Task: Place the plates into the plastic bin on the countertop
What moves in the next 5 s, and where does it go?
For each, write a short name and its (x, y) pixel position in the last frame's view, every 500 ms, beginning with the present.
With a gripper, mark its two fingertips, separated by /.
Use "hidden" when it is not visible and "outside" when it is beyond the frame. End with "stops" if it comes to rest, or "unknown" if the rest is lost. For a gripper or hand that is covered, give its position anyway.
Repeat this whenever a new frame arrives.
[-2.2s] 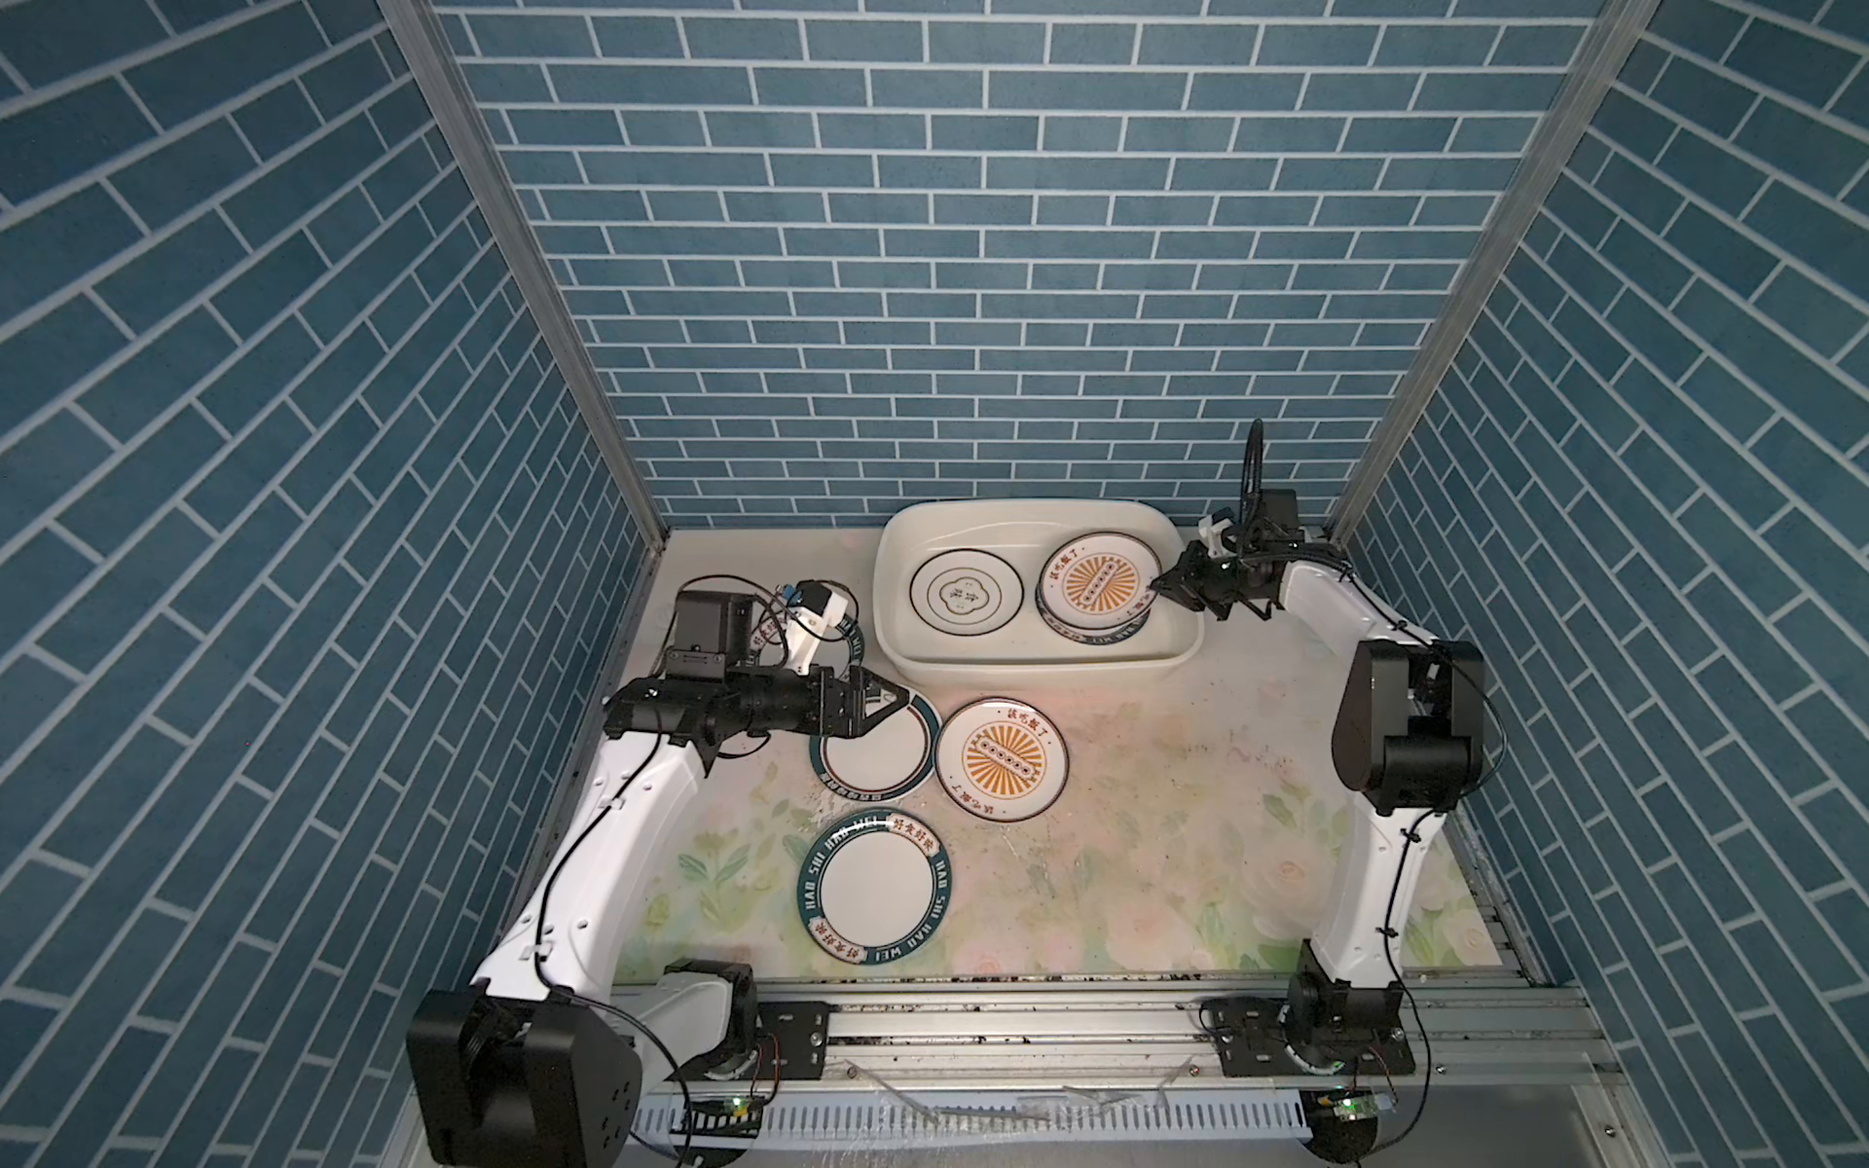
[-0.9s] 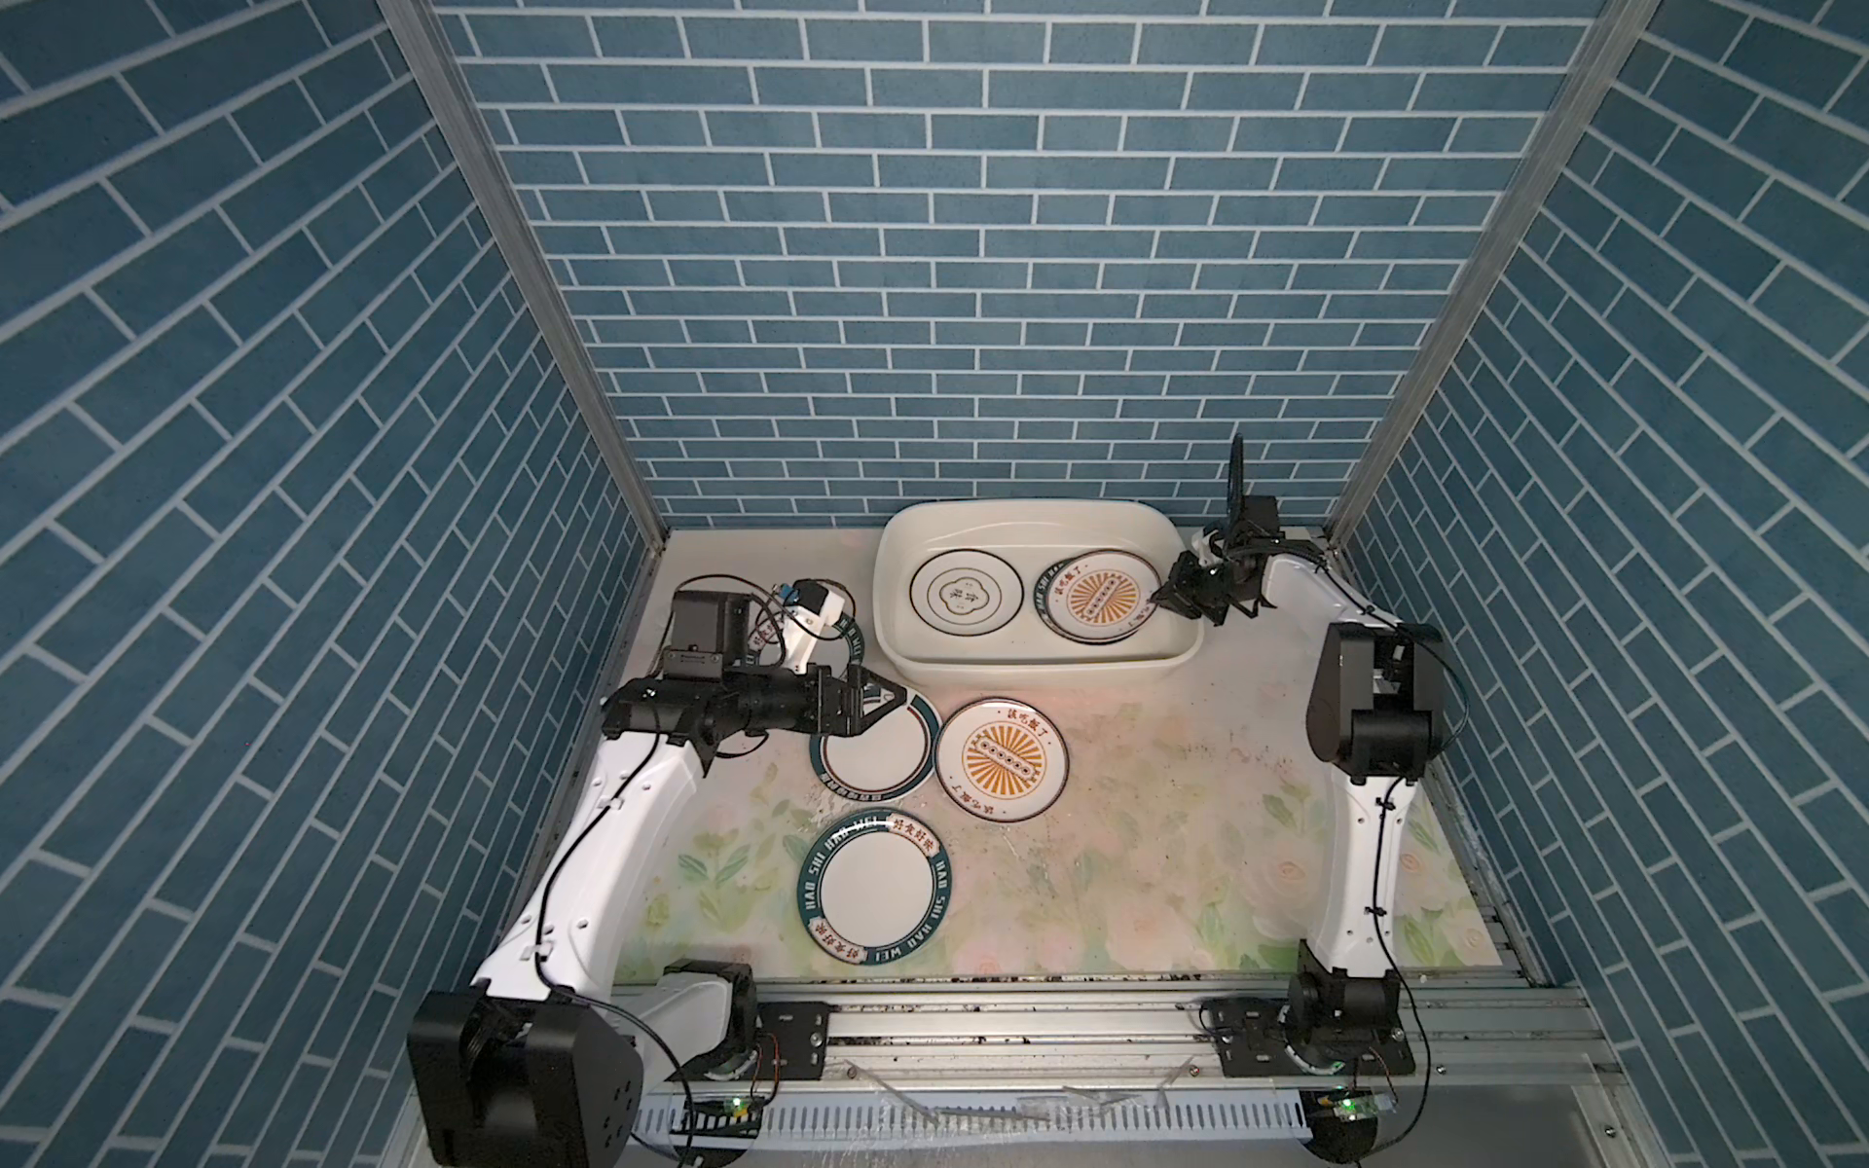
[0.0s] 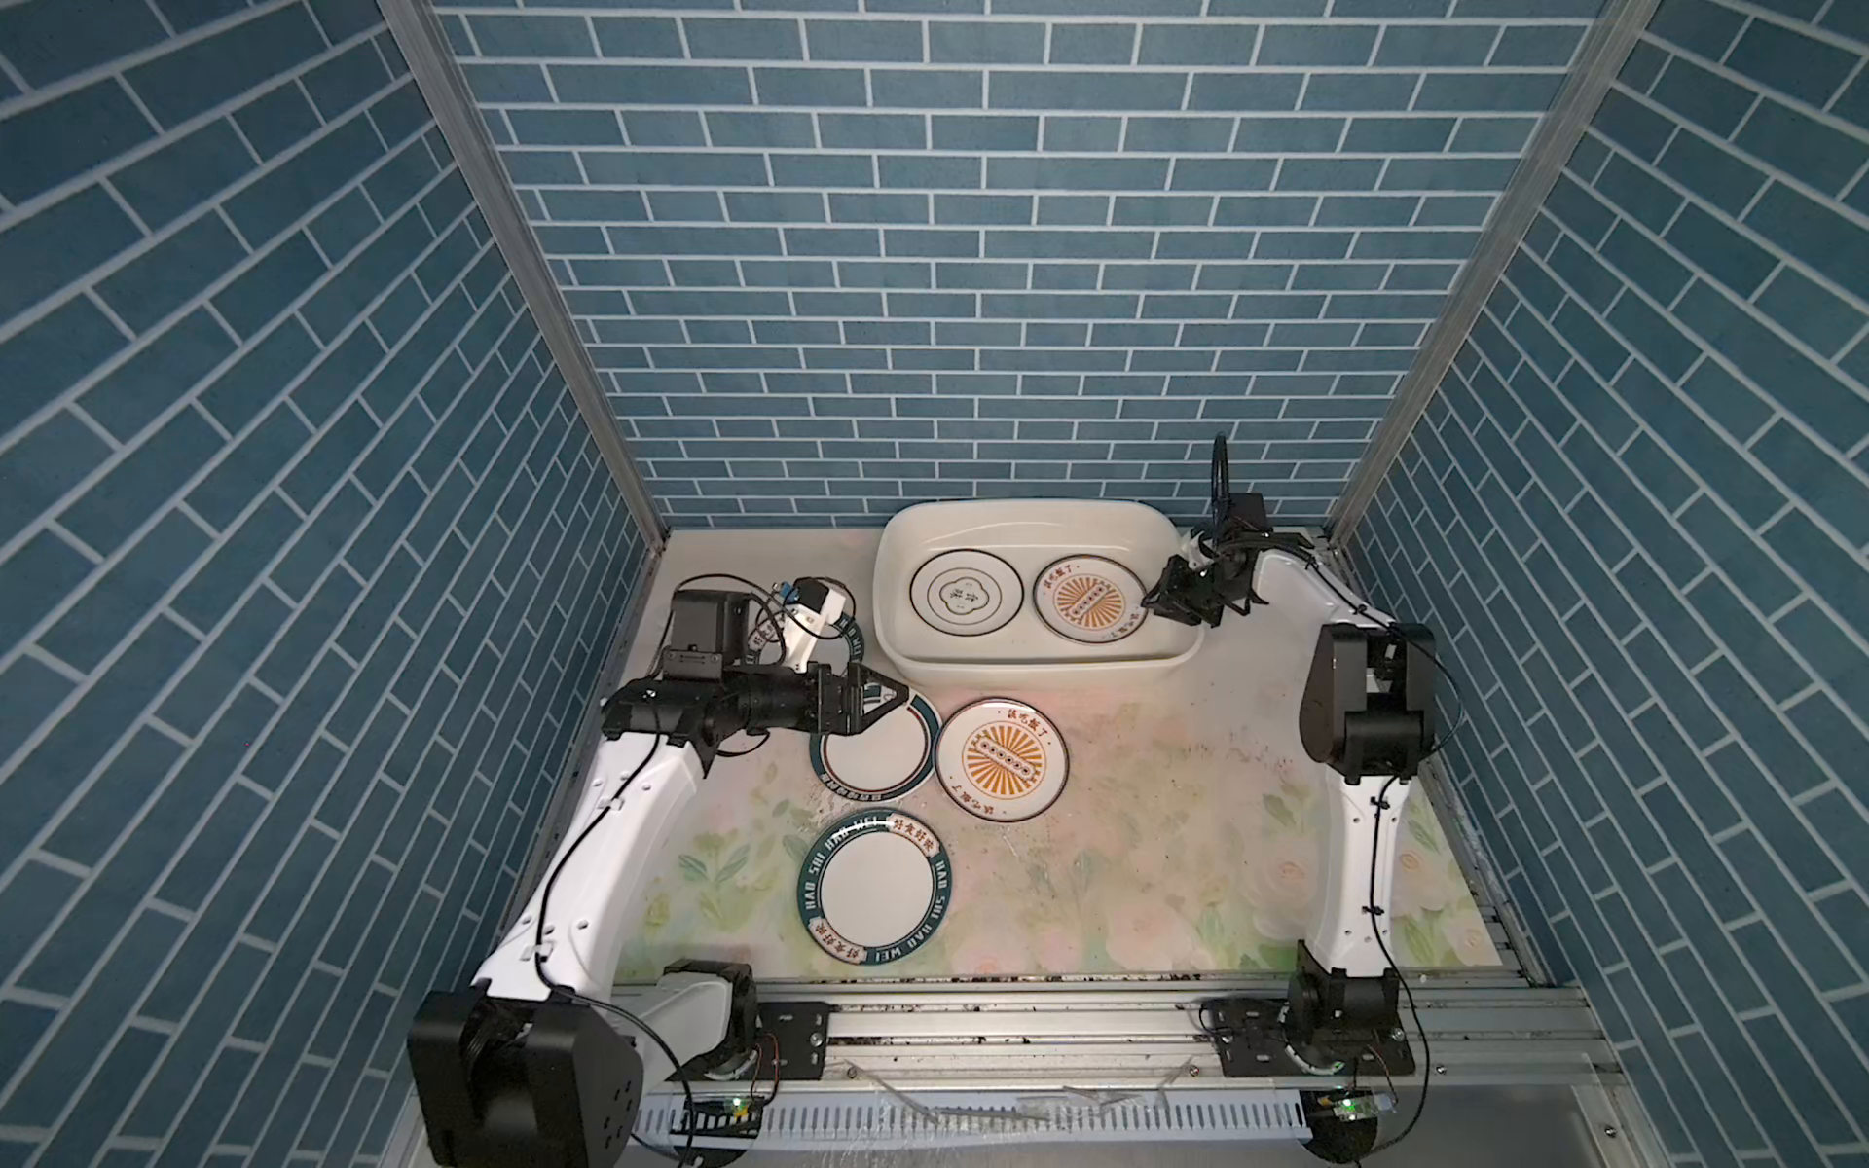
left gripper: (908, 692)/(905, 701) (920, 680)/(917, 689) (990, 718)/(987, 730) (984, 724)/(978, 739) (996, 748)/(990, 762) (1012, 748)/(1004, 762) (1018, 743)/(1009, 757) (1017, 730)/(1008, 747) (1016, 727)/(1008, 745) (1020, 734)/(1011, 751) (1024, 740)/(1017, 756)
right gripper: (1145, 596)/(1151, 607) (1174, 561)/(1180, 572) (1151, 724)/(1157, 736) (1130, 788)/(1133, 800) (1118, 780)/(1121, 791) (1113, 777)/(1116, 789) (1101, 762)/(1104, 774) (1091, 759)/(1094, 769) (1080, 757)/(1083, 766) stops

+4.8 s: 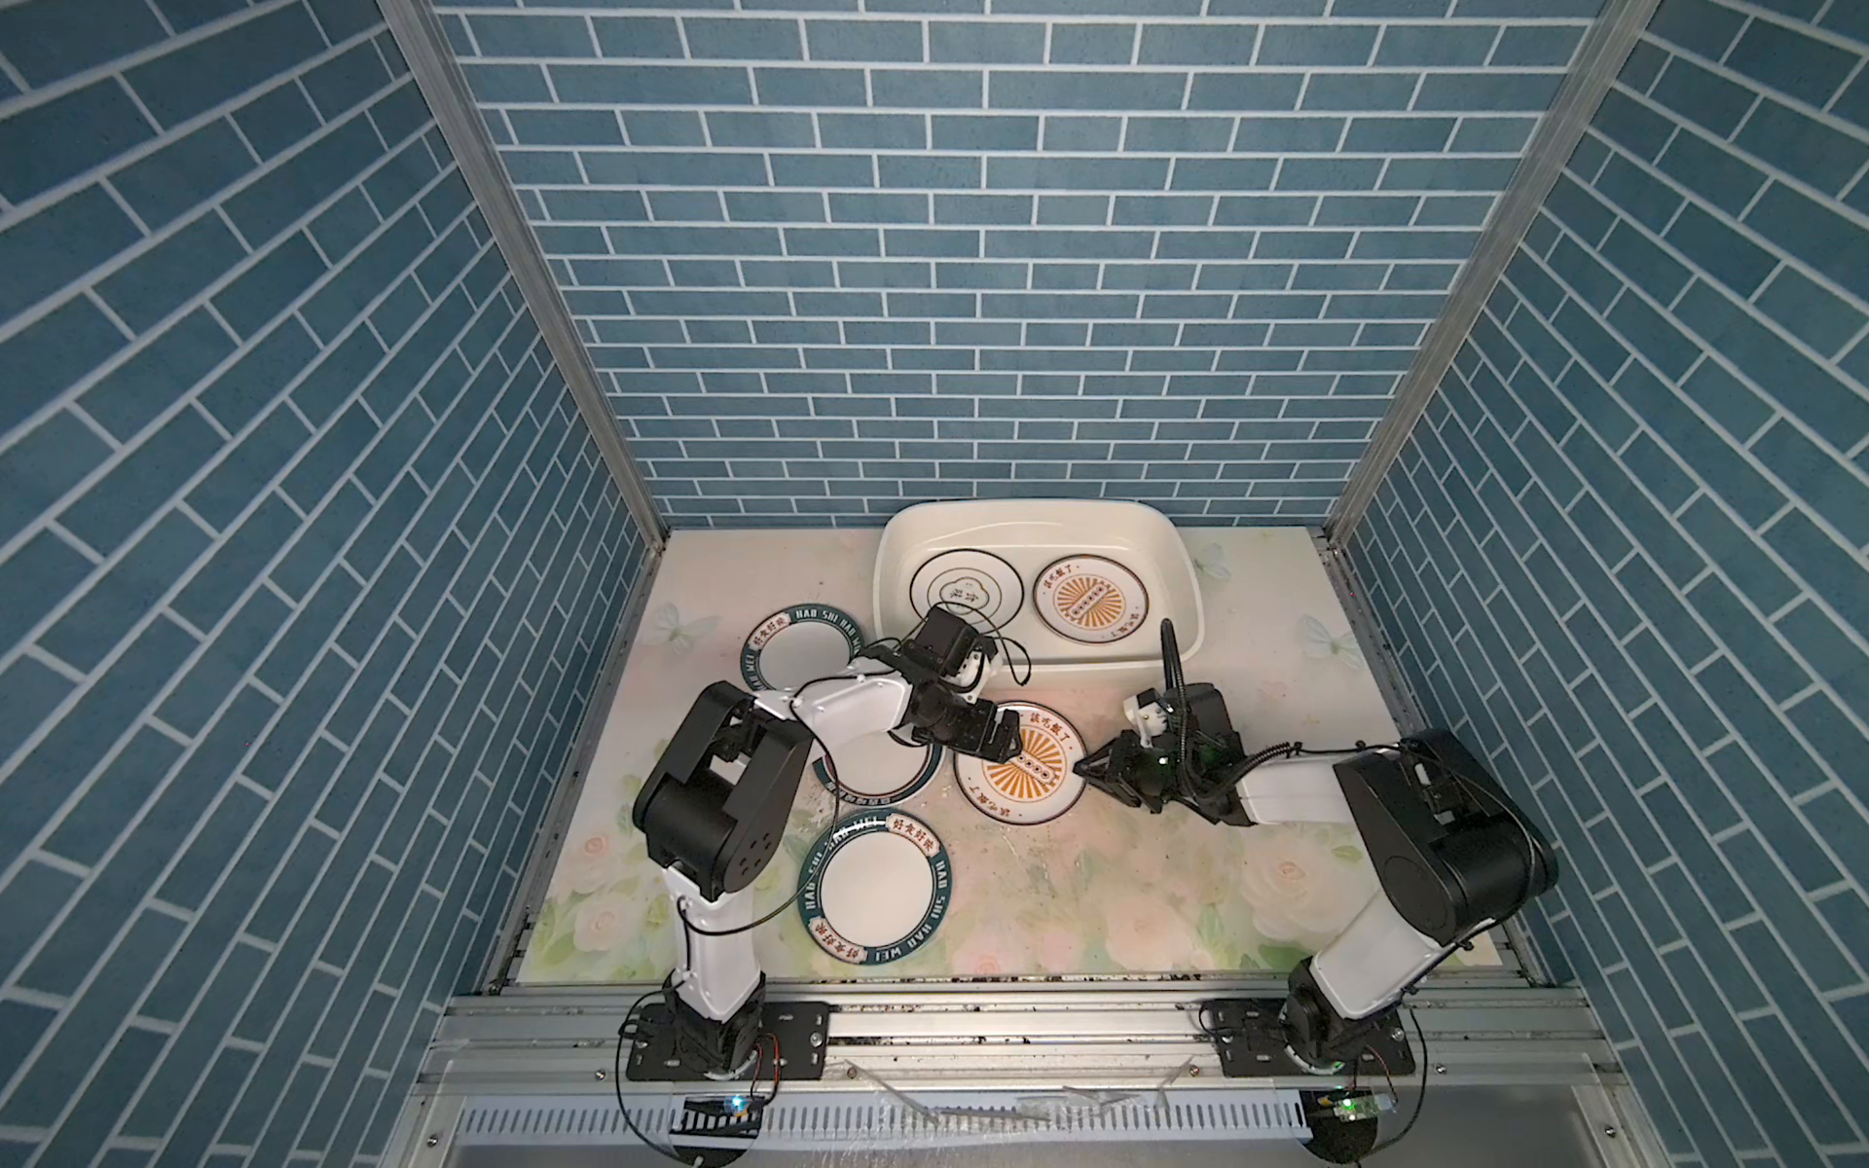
orange sunburst plate: (1022, 762) (1028, 768) (1032, 772) (1037, 775) (1042, 763) (1027, 702) (990, 600) (987, 568) (984, 586) stops
left gripper: (1022, 739)/(1013, 756) (1028, 742)/(1022, 756) (1032, 745)/(1025, 759) (1031, 735)/(1022, 748) (997, 686)/(990, 697) (931, 628)/(928, 637) (901, 628)/(898, 639) stops
right gripper: (1072, 762)/(1075, 774) (1080, 771)/(1083, 783) (1082, 775)/(1085, 785) (1087, 777)/(1090, 786) (1095, 762)/(1098, 774) (1082, 697)/(1085, 709) (1042, 591)/(1045, 603) (1034, 559)/(1037, 568) (1028, 577)/(1031, 588) stops

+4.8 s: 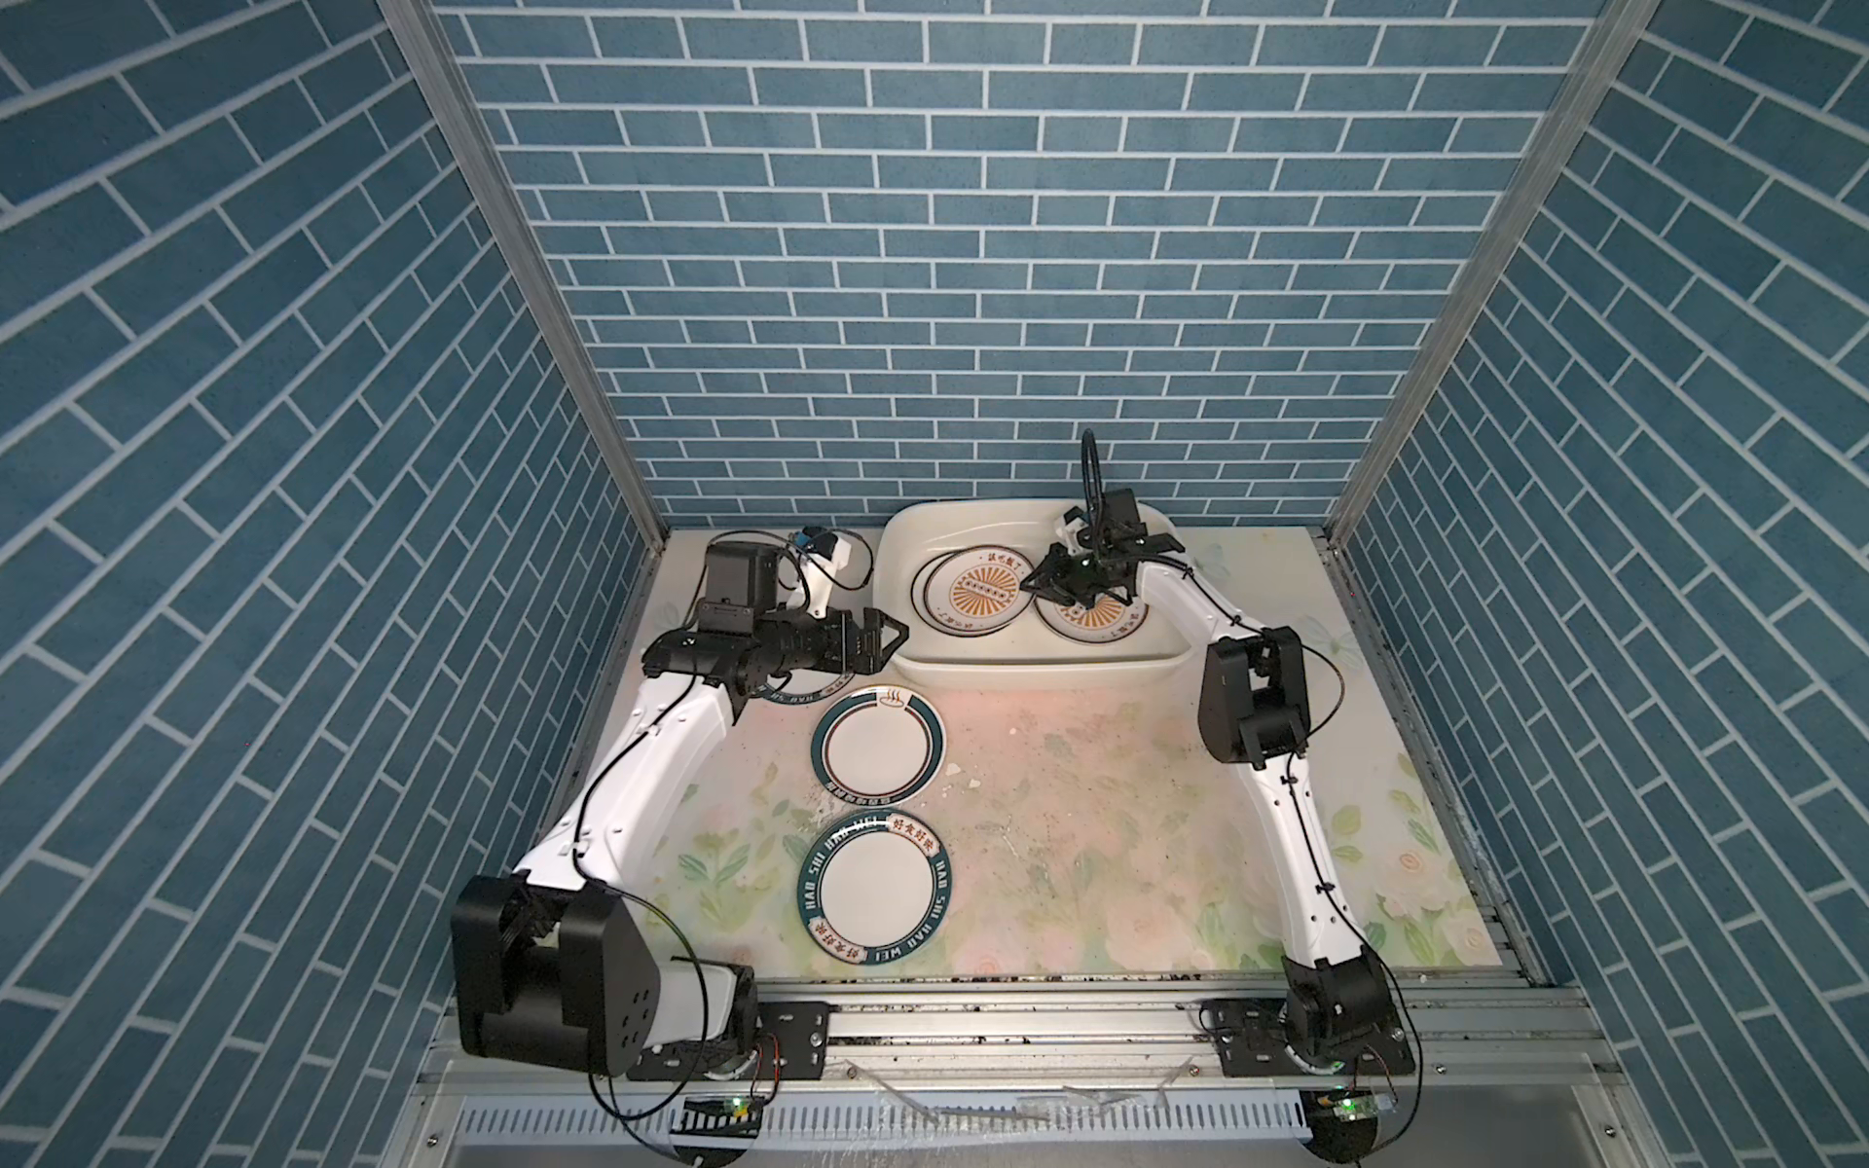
plate with lettered green rim: (876, 888) (876, 888) (876, 888) (876, 888) (876, 888) (876, 888) (876, 888) (876, 888) (876, 888) (883, 886) (917, 874)
left gripper: (908, 628)/(905, 637) (907, 627)/(904, 635) (906, 626)/(903, 634) (872, 632)/(870, 642) (842, 685)/(843, 698) (840, 729)/(847, 748) (826, 760)/(835, 780) (819, 781)/(826, 801) (829, 785)/(833, 806) (847, 780)/(854, 801) (858, 774)/(867, 797)
right gripper: (1019, 581)/(1022, 590) (1021, 577)/(1026, 586) (1024, 572)/(1029, 583) (1035, 574)/(1041, 585) (1049, 638)/(1053, 649) (1007, 779)/(1010, 792) (961, 857)/(964, 875) (940, 864)/(947, 883) (936, 864)/(945, 882) (944, 861)/(951, 877) (975, 853)/(981, 868)

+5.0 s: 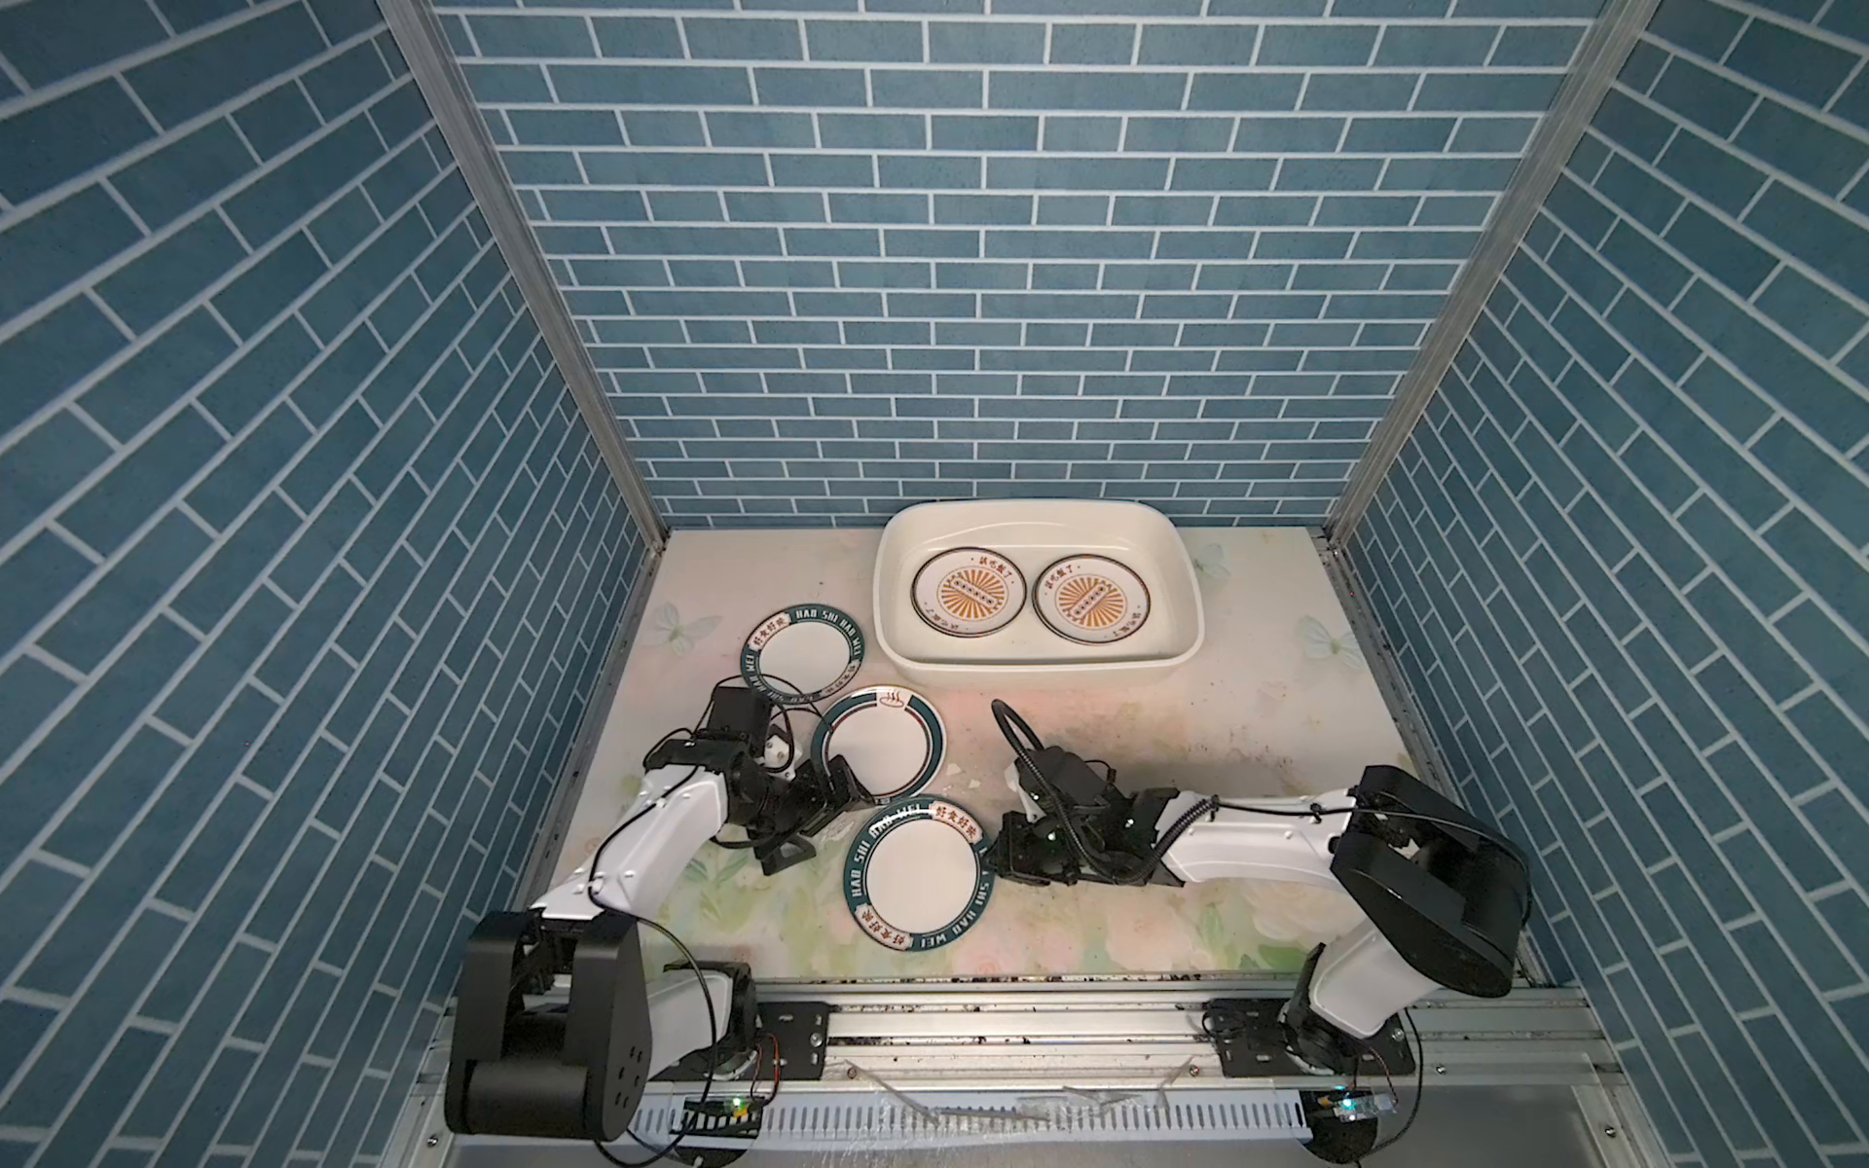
plate with lettered green rim: (920, 873) (924, 875) (924, 876) (923, 874) (930, 863) (927, 834) (939, 710) (1017, 595) (1082, 581) (1093, 590) (1095, 593)
left gripper: (859, 774)/(867, 797) (875, 781)/(883, 804) (888, 789)/(894, 810) (886, 774)/(892, 792) (870, 733)/(871, 748) (834, 704)/(834, 719) (835, 693)/(835, 707) (843, 692)/(843, 704) stops
right gripper: (978, 853)/(984, 867) (981, 857)/(986, 872) (983, 858)/(989, 873) (982, 851)/(987, 866) (989, 842)/(995, 854) (990, 808)/(996, 817) (1004, 692)/(1009, 701) (1075, 591)/(1078, 600) (1129, 581)/(1135, 590) stops

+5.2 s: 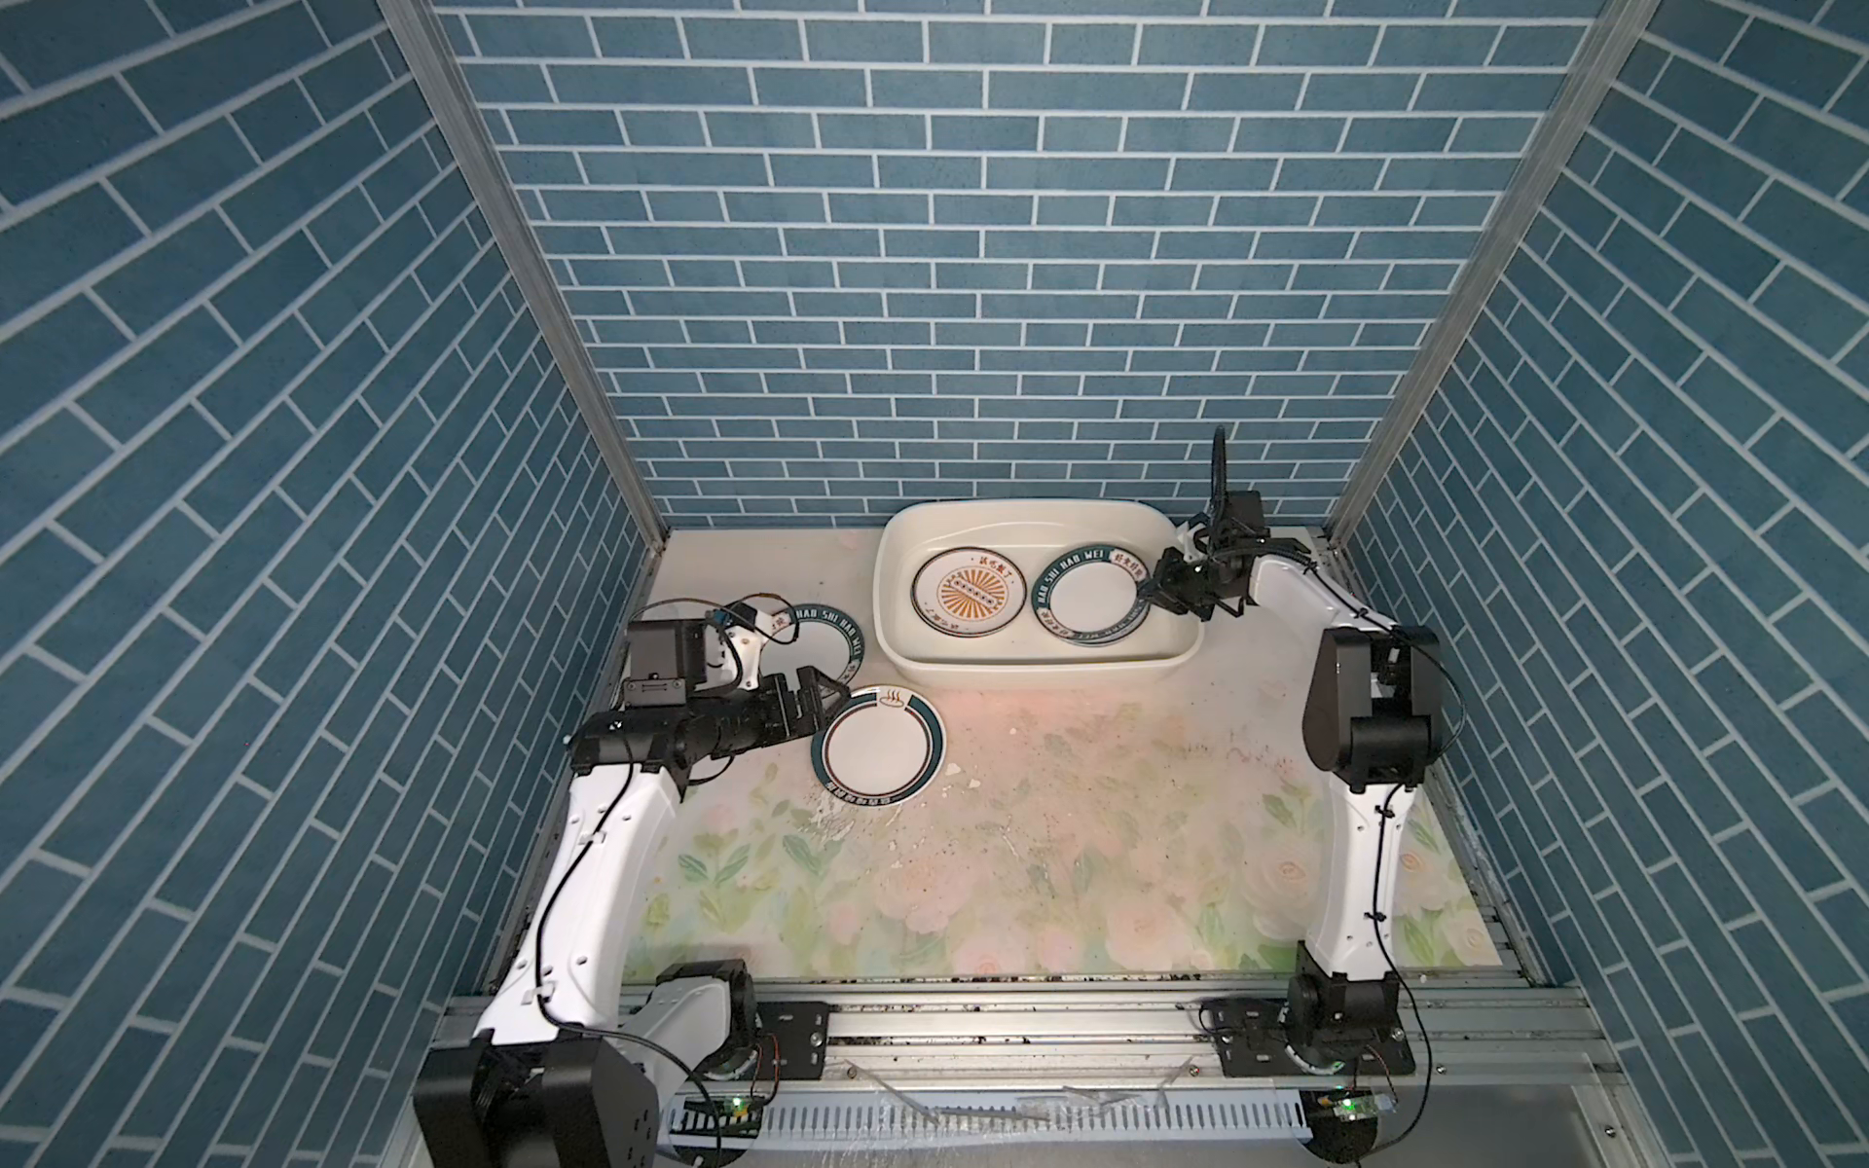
plate with green and red rings: (876, 745) (876, 745) (876, 745) (876, 745) (876, 745) (878, 745) (891, 745) (956, 748) stops
left gripper: (853, 686)/(850, 698) (851, 688)/(848, 700) (850, 693)/(848, 705) (851, 700)/(851, 713) (852, 706)/(854, 721) (862, 710)/(865, 725) (884, 713)/(887, 730) (942, 733)/(945, 750) stops
right gripper: (1139, 587)/(1145, 599) (1141, 593)/(1147, 603) (1134, 608)/(1139, 617) (1119, 632)/(1124, 642) (1105, 655)/(1108, 666) (1086, 703)/(1089, 714) (1063, 762)/(1066, 773) (1040, 758)/(1045, 770) (1030, 753)/(1033, 765) stops

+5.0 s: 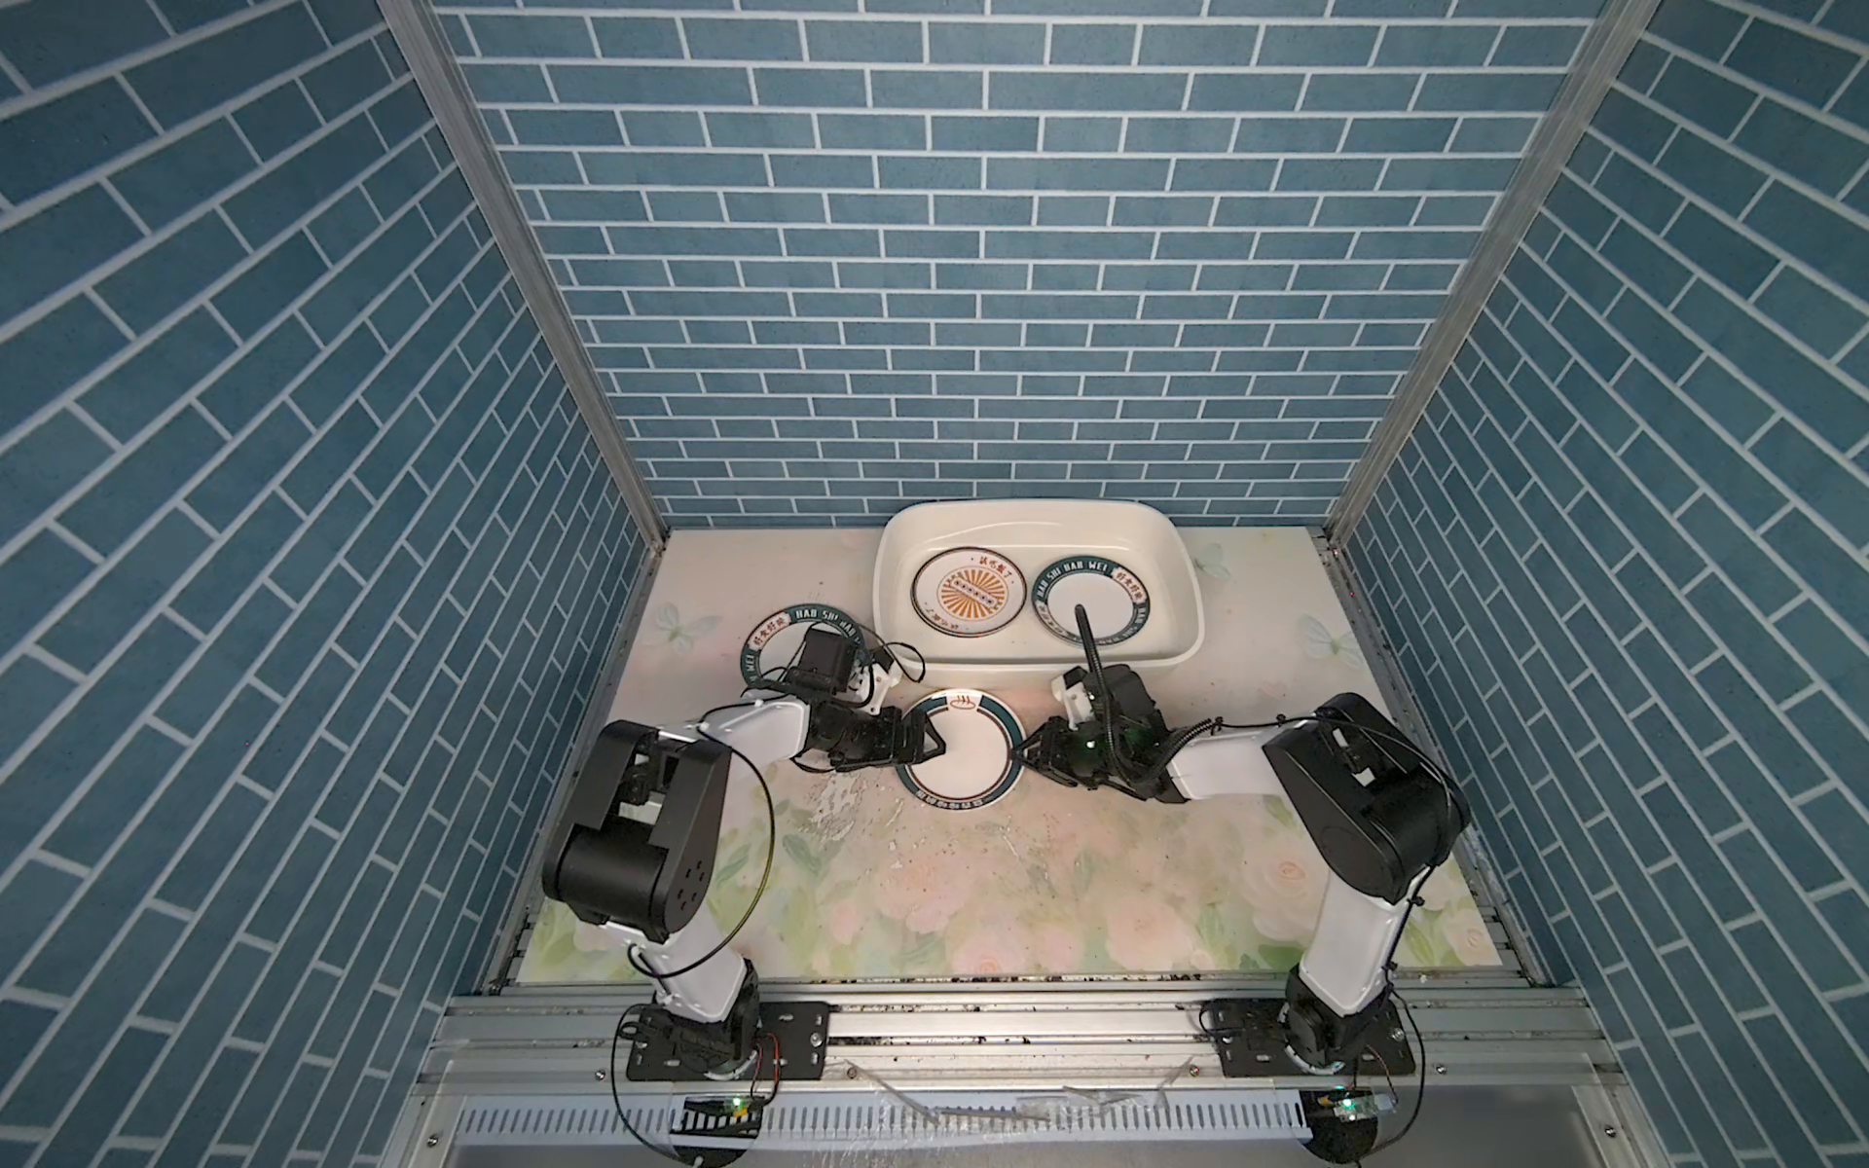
plate with green and red rings: (958, 748) (955, 748) (952, 762) (940, 765) (905, 675) (921, 593) (974, 582) stops
left gripper: (940, 736)/(943, 750) (940, 736)/(943, 750) (905, 710)/(905, 721) (850, 672)/(847, 683) (832, 666)/(832, 677) (835, 659)/(832, 671) stops
right gripper: (1016, 748)/(1022, 762) (1010, 748)/(1016, 759) (1008, 759)/(1013, 768) (999, 753)/(1005, 765) (972, 663)/(978, 672) (983, 582)/(987, 593) (1026, 573)/(1032, 582) stops

